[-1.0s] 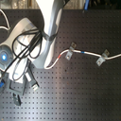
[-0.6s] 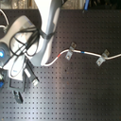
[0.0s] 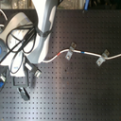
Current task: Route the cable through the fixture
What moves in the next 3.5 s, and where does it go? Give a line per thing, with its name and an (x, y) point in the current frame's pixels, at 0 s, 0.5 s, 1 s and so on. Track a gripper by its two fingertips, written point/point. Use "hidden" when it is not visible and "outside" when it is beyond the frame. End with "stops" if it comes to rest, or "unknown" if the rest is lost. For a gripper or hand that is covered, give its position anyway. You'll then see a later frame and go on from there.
white cable: (54, 58) (54, 60) (55, 60) (55, 60) (54, 58) (54, 57) (54, 58) (55, 59)
robot's right gripper: (27, 55)/(27, 53) (29, 57)/(28, 55) (29, 58)/(29, 57) (30, 58)/(29, 57) (30, 59)/(30, 58) (26, 57)/(26, 56) (28, 58)/(28, 57) (30, 58)/(29, 57)

